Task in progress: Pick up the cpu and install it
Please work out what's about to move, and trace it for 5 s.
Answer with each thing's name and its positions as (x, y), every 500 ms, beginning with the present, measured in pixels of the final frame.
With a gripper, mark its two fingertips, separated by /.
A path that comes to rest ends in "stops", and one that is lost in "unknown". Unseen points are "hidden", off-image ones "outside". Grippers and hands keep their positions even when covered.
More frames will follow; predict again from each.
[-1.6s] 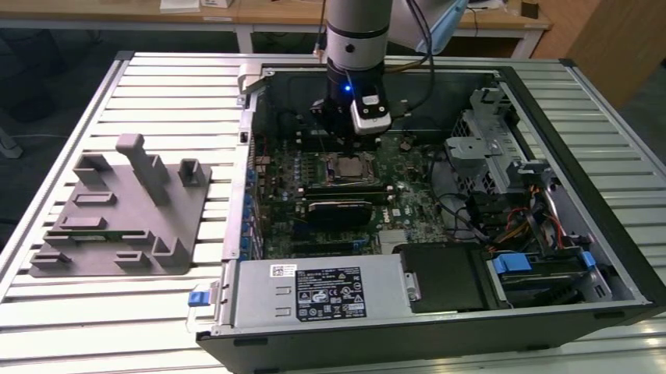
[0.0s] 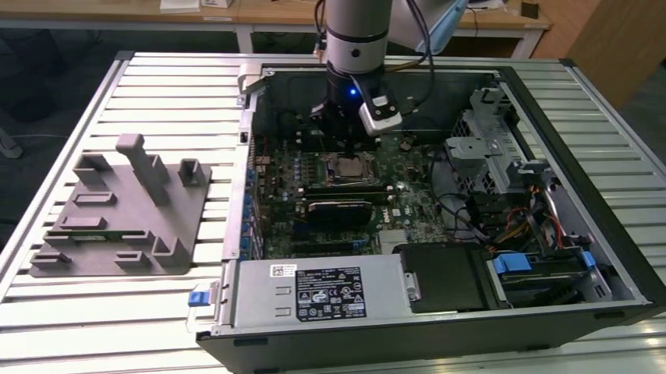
gripper: (349, 155)/(348, 155) (349, 156)/(348, 156) (348, 156)/(348, 156) (348, 158)/(348, 158) (344, 160)/(344, 160) (341, 162)/(341, 162) (337, 163)/(337, 163) stops

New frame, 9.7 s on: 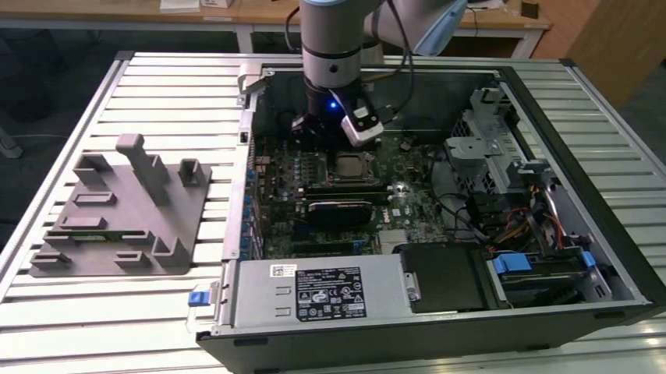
metal CPU socket load plate: (328, 163) (329, 162) (337, 164) (348, 167) stops
gripper: (331, 163)/(331, 163) (331, 160)/(331, 160) (332, 159)/(331, 159) (340, 159)/(340, 159) (351, 159)/(351, 159) stops

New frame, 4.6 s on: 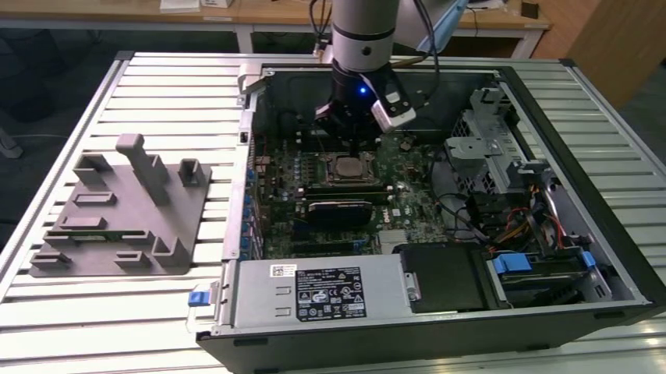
gripper: (353, 154)/(352, 154) (350, 154)/(350, 154) (345, 154)/(345, 154) (341, 154)/(340, 154) (336, 154)/(335, 154) (329, 154)/(329, 154) (322, 154)/(322, 154) (316, 154)/(316, 154) (313, 154)/(313, 154) (311, 151)/(311, 151) (310, 148)/(310, 148)

